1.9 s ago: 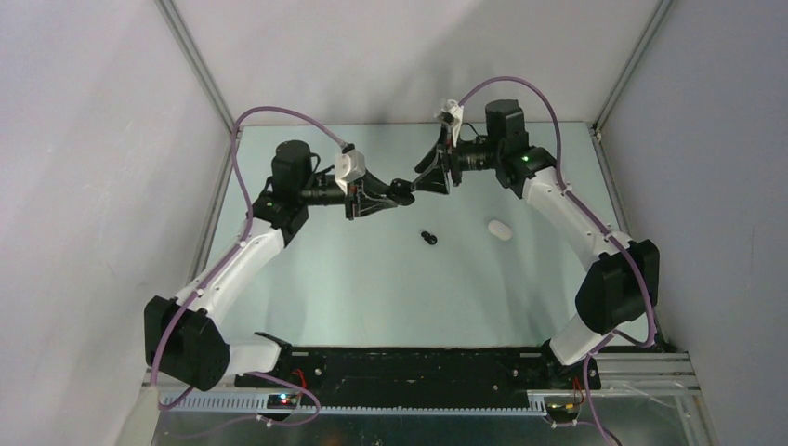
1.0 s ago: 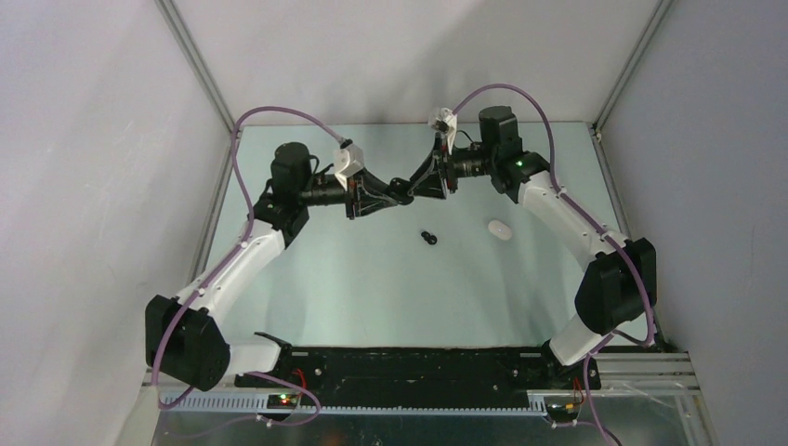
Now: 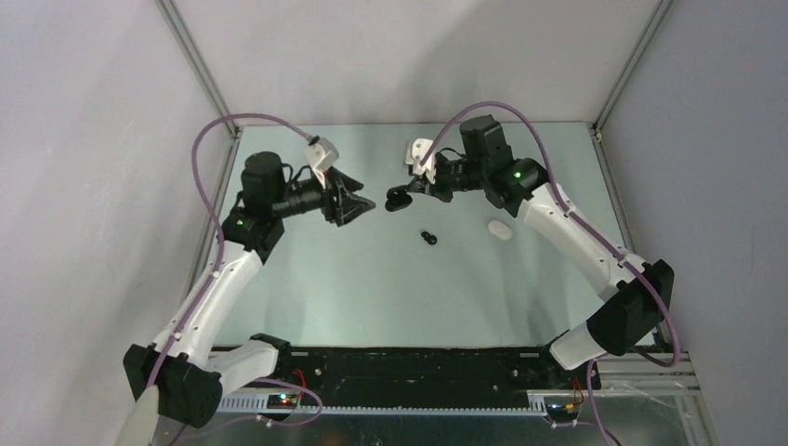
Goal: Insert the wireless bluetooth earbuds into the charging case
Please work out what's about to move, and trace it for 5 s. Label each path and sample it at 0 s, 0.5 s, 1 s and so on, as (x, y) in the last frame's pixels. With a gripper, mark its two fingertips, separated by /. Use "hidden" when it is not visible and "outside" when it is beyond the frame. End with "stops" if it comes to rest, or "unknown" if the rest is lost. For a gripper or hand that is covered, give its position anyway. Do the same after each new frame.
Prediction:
black charging case: (398, 198) (396, 204) (393, 208) (391, 207) (389, 206) (389, 206) (385, 209) (370, 215) (366, 212) (362, 213) (360, 213)
robot's left gripper: (365, 186)/(375, 202) (379, 181)/(387, 185) (386, 187)/(393, 188) (387, 198)/(394, 199) (391, 198)/(394, 198) (391, 199)/(393, 199) (380, 206)/(382, 206) (365, 211)/(367, 212) (361, 208)/(363, 209) (357, 210)/(359, 211) (354, 209)/(357, 210)
robot's right gripper: (408, 188)/(408, 188) (406, 189)/(406, 189) (402, 191)/(402, 191) (402, 187)/(402, 187) (400, 188)/(400, 188) (409, 199)/(408, 184) (431, 221)/(432, 216) (435, 240)/(437, 239) (437, 245)/(435, 234) (439, 246)/(436, 240) (437, 249)/(434, 244)

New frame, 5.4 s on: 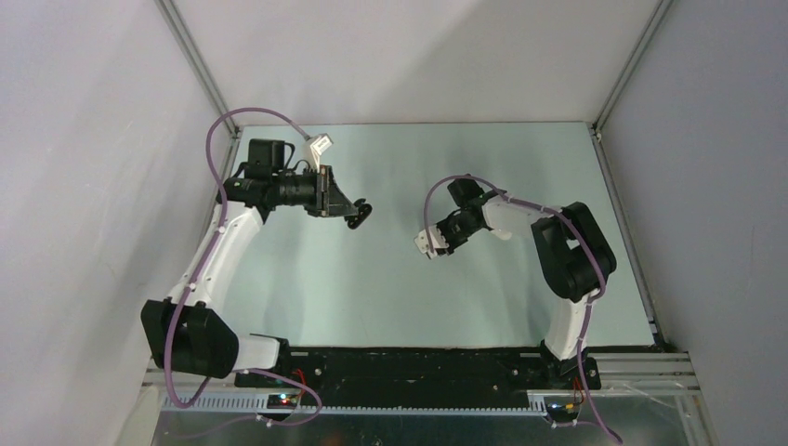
robot's right gripper: (437, 247)/(434, 241) (434, 243)/(431, 237) (428, 235)/(425, 230) (431, 234)/(427, 228) (436, 235)/(432, 229) (431, 235)/(427, 230) (428, 227)/(425, 224) (430, 227)/(430, 227) (457, 246)/(457, 246) (482, 269)/(482, 269) (479, 267)/(479, 264)

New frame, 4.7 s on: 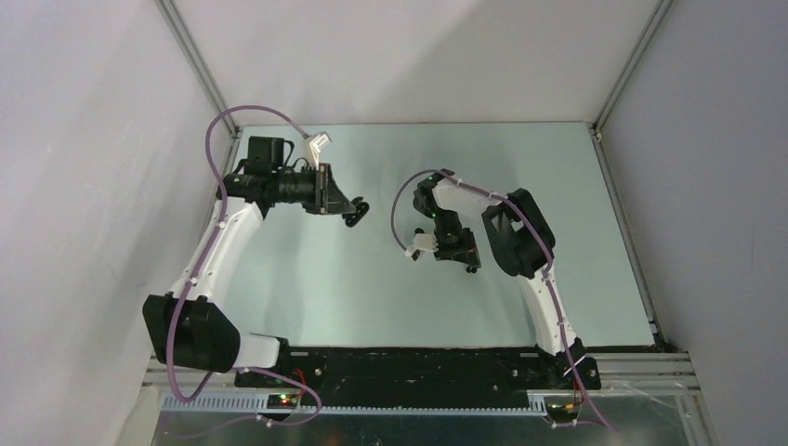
robot's right gripper: (479, 266)/(479, 266) (476, 263)/(477, 258) (468, 258)/(470, 254) (468, 266)/(469, 261) (472, 268)/(474, 265) (467, 268)/(468, 264) (465, 268)/(465, 265) (471, 265)/(471, 261) (459, 265)/(456, 262) (469, 269)/(466, 266) (468, 274)/(465, 270)

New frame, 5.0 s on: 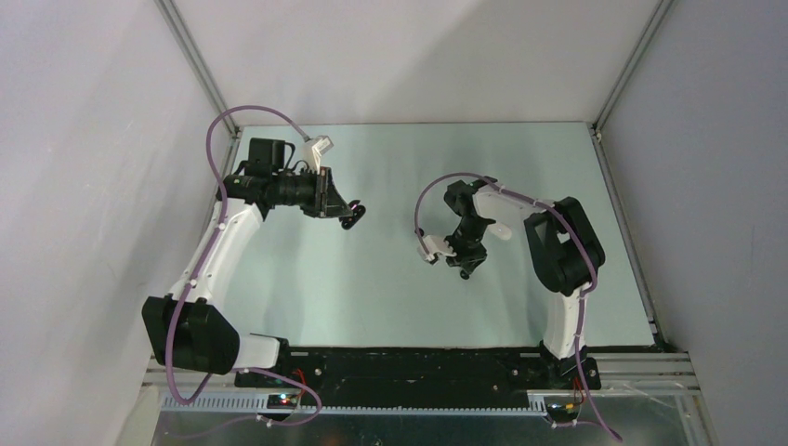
black charging case: (352, 214) (352, 215) (352, 216) (352, 216) (352, 216) (352, 216) (352, 216) (371, 214) (388, 215) (404, 219) (410, 222)
black earbud: (464, 275) (469, 276) (484, 281) hidden hidden hidden hidden (446, 240) hidden hidden hidden
robot's left gripper: (348, 211)/(351, 211) (348, 211)/(351, 211) (349, 211)/(351, 212) (349, 212)/(351, 212) (348, 212)/(351, 212) (348, 212)/(351, 212) (348, 212)/(351, 212) (354, 212)/(356, 213) (400, 210)/(402, 212) (410, 214)/(411, 215) (412, 217)/(414, 218)
robot's right gripper: (467, 274)/(465, 271) (473, 267)/(473, 266) (476, 270)/(477, 270) (481, 289)/(480, 282) (485, 294)/(482, 288) (486, 288)/(484, 282) (483, 281)/(482, 278) (467, 243)/(467, 243) (430, 242)/(429, 242) (416, 236)/(416, 236) (408, 230)/(408, 230)

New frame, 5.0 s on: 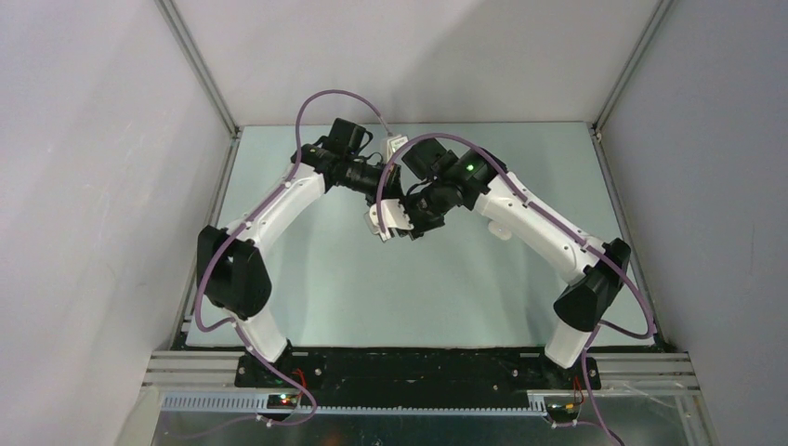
robot's right gripper: (408, 230)/(408, 230) (405, 229)/(405, 228) (404, 227)/(404, 227) (407, 228)/(406, 228) (405, 232)/(402, 225) (399, 223)/(395, 212) (422, 225)/(420, 210) (410, 229)/(409, 220) (406, 230)/(404, 222) (406, 226)/(405, 224) (405, 226)/(404, 218)

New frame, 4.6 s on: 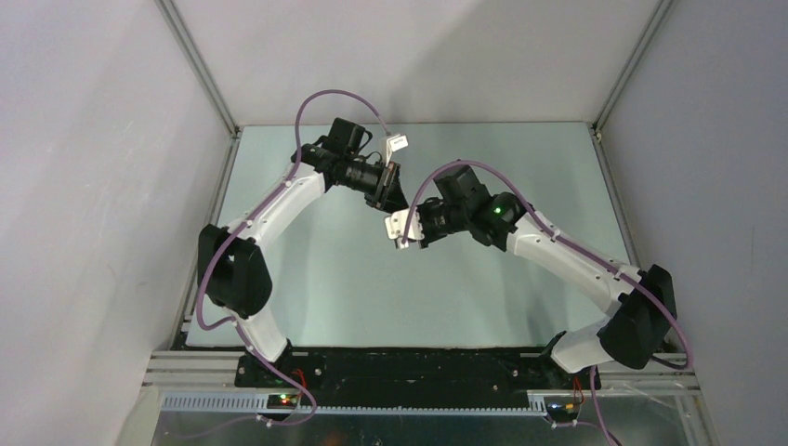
black charging case: hidden (409, 219) (388, 222) (373, 227) stops
robot's left gripper: (411, 215)/(413, 216) (409, 214)/(411, 215) (376, 219)/(379, 220) (369, 225)/(371, 226) stops
robot's right gripper: (406, 226)/(406, 224) (411, 209)/(410, 200) (434, 218)/(436, 216) (432, 224)/(435, 222) (422, 226)/(425, 224) (420, 230)/(423, 228) (418, 231)/(421, 229) (418, 231)/(419, 230) (416, 233)/(416, 233) stops

